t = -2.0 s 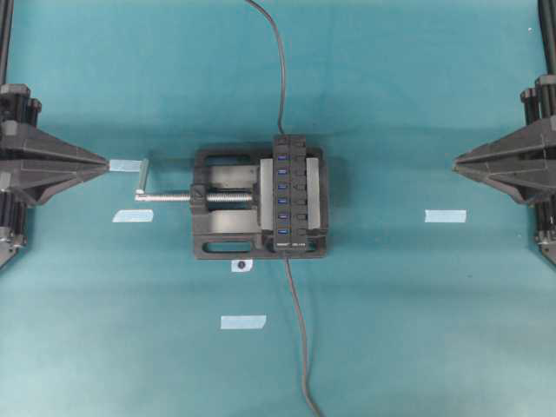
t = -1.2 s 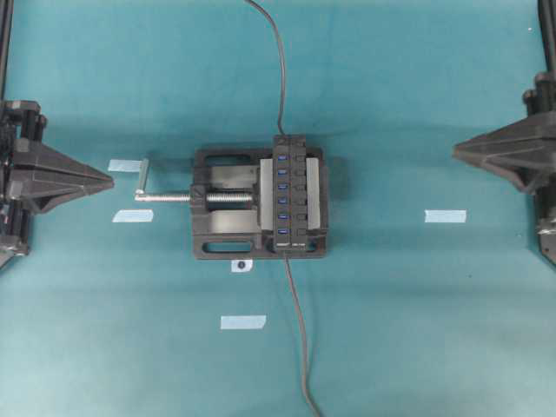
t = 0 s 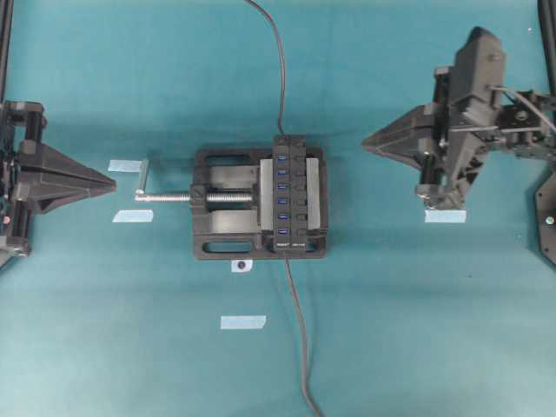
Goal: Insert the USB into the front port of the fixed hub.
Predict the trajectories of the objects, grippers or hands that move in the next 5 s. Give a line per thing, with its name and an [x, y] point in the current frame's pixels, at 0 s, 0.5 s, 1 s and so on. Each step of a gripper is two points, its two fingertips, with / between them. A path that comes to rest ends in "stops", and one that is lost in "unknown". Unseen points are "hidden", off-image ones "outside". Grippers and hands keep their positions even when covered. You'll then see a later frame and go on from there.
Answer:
robot's left gripper: [113, 189]/[112, 192] [113, 187]/[112, 189] [112, 185]/[112, 187] [112, 181]/[111, 184] [111, 181]/[111, 183] [111, 180]/[111, 183] [111, 181]/[111, 183] [109, 180]/[109, 182] [107, 179]/[107, 181] stops
robot's right gripper: [369, 142]/[369, 142] [344, 142]/[344, 142] [328, 132]/[328, 132] [307, 134]/[307, 134] [302, 136]/[302, 136] [301, 134]/[301, 133] [294, 144]/[299, 118] [288, 157]/[297, 110] [280, 154]/[289, 106] [278, 155]/[287, 107] [279, 156]/[288, 111]

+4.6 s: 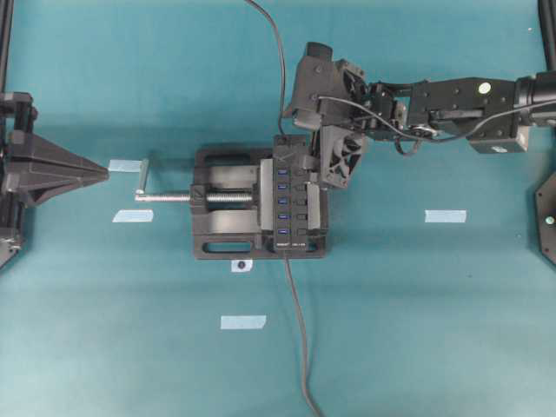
black USB plug with cable: [282, 140] [282, 140] [282, 140] [282, 140] [281, 140] [281, 140] [281, 141] [281, 143] [283, 142] [285, 152] [286, 168]
robot's right gripper: [278, 155]/[287, 108] [279, 157]/[288, 111] [280, 151]/[287, 117] [282, 141]/[285, 127] [281, 139]/[282, 131] [281, 140]/[282, 133] [280, 142]/[281, 135] [280, 144]/[282, 136] [284, 141]/[286, 133] [286, 149]/[287, 141] [284, 163]/[285, 155]

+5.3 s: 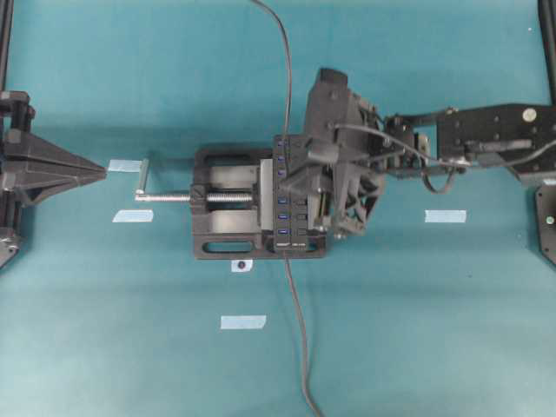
black USB plug with cable: [287, 182] [286, 205] [284, 223] stops
robot's right gripper: [285, 184]/[286, 176] [284, 204]/[284, 196] [282, 222]/[282, 214] [281, 224]/[282, 216] [279, 223]/[279, 215] [282, 224]/[282, 217] [279, 225]/[279, 217] [281, 225]/[282, 217] [281, 223]/[282, 215] [282, 223]/[283, 216] [285, 225]/[286, 217]

